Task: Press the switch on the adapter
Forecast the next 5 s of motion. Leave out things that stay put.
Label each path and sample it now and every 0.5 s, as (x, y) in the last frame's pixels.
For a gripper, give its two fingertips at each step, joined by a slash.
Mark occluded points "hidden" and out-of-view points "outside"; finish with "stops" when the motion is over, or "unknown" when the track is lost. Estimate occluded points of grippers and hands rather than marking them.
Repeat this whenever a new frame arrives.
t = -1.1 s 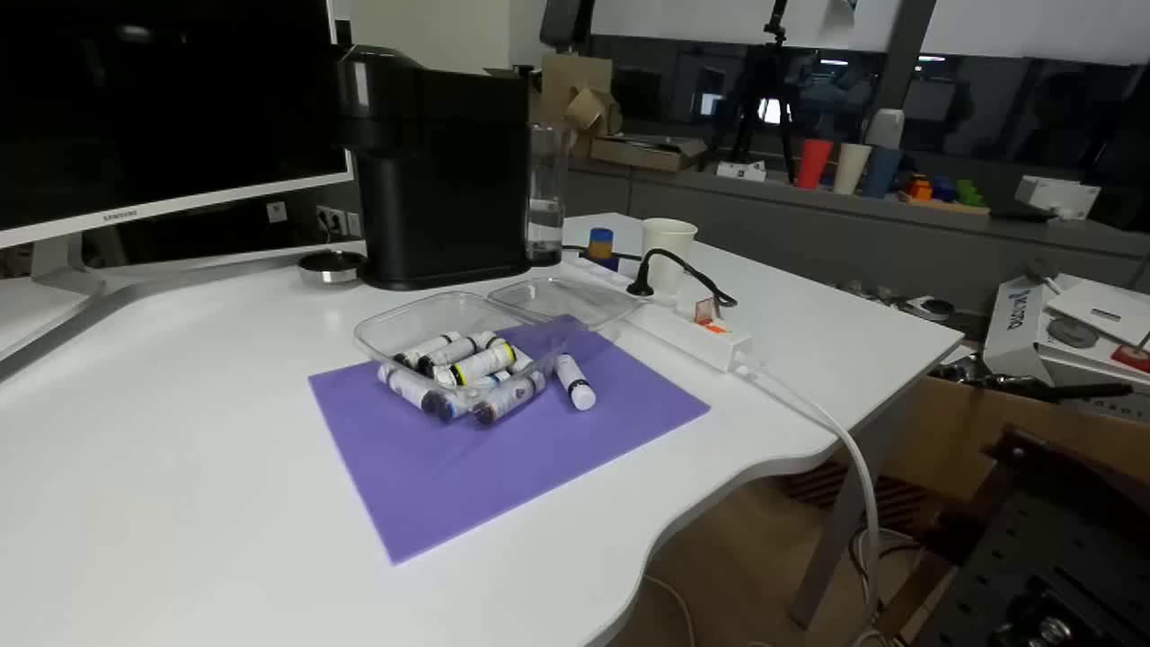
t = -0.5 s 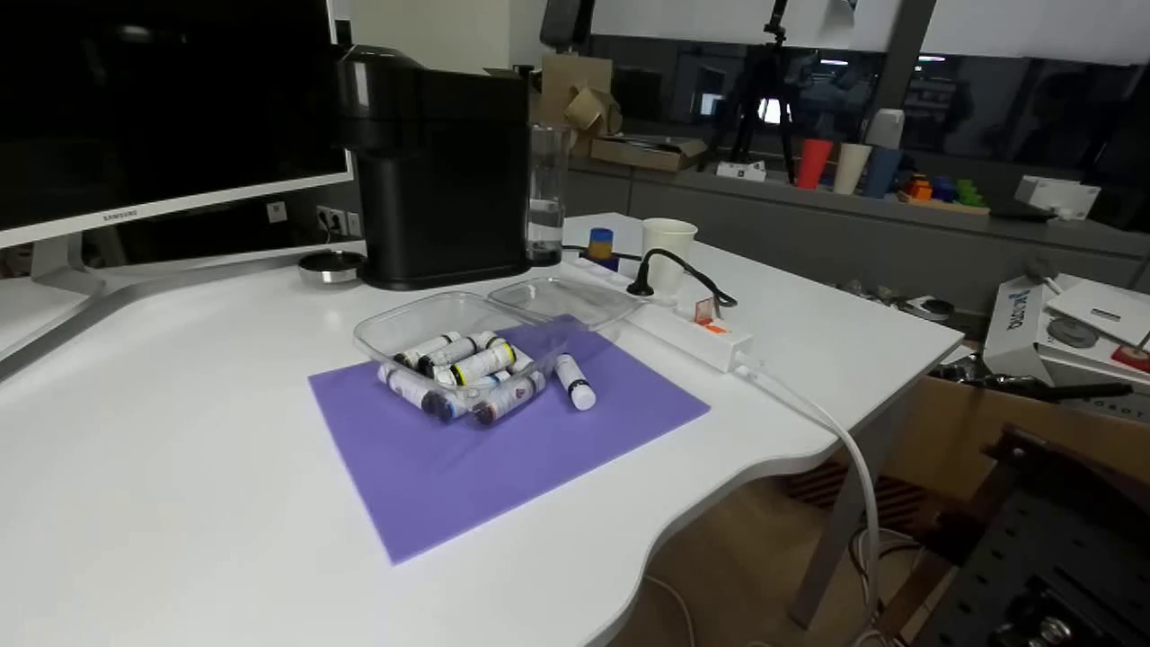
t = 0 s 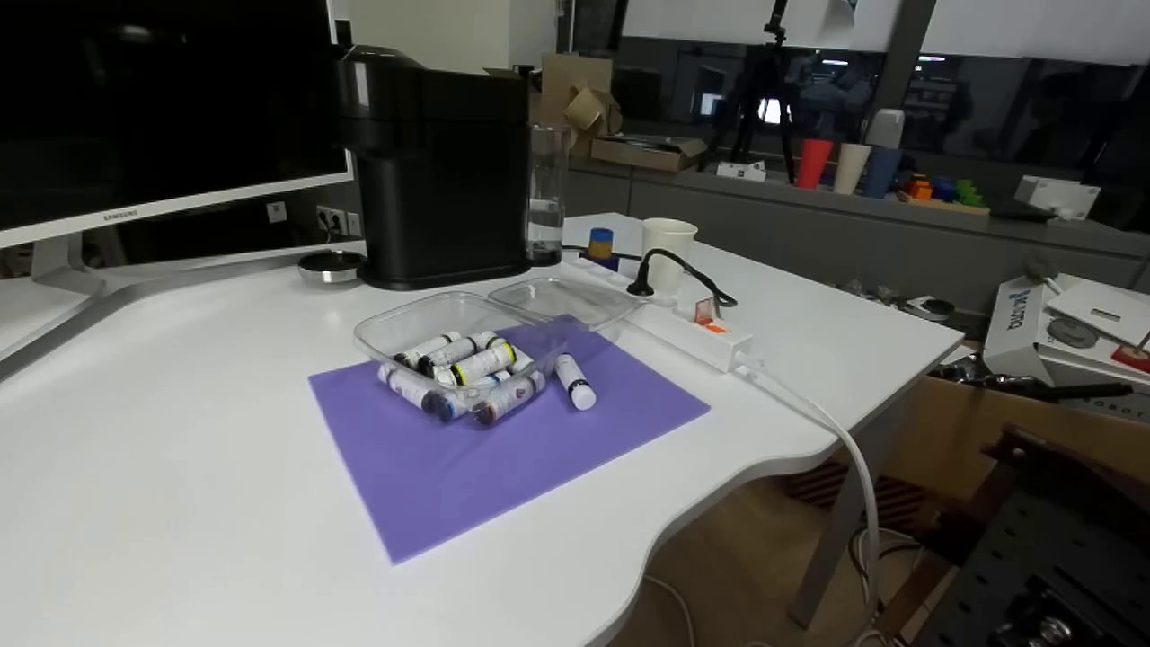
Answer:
gripper: (589, 45)/outside (718, 67)/(622, 51) (793, 100)/(720, 97) (789, 109)/(719, 110) (763, 157)/(717, 167) (727, 221)/(714, 226) (728, 260)/(727, 260) (730, 270)/(730, 270) (713, 283)/(713, 284) (717, 297)/(717, 297) (726, 314)/(725, 314)

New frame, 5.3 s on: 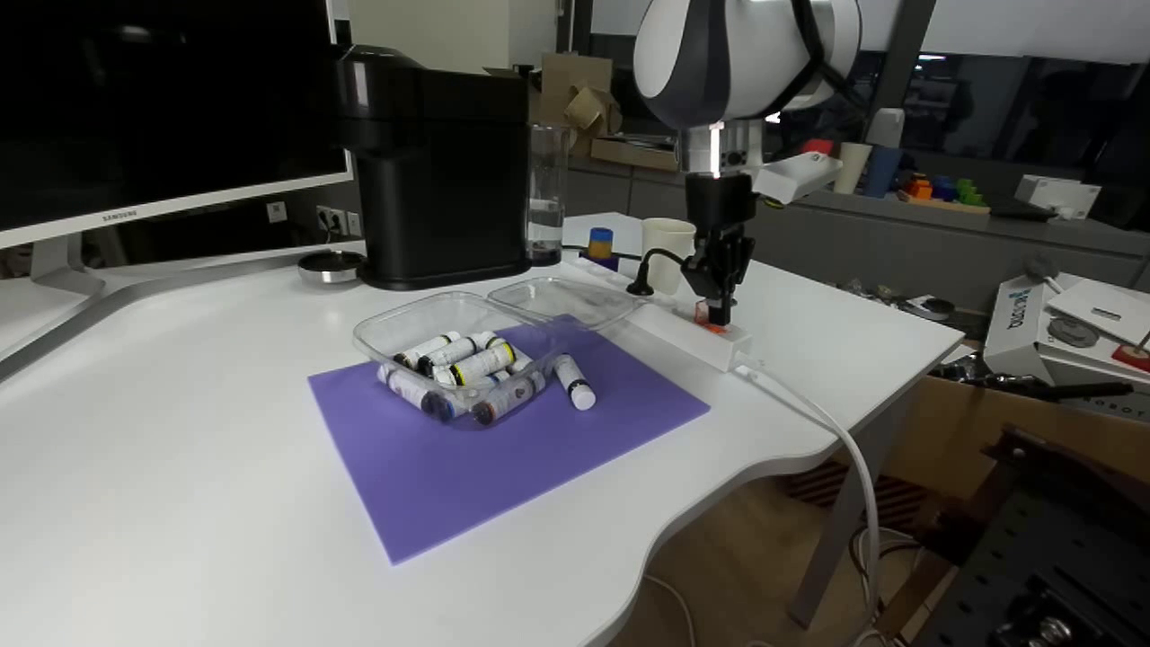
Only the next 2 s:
gripper: (720, 320)/(719, 320) (713, 323)/(713, 324) (713, 325)/(712, 325) (709, 326)/(708, 326) (702, 314)/(694, 320)

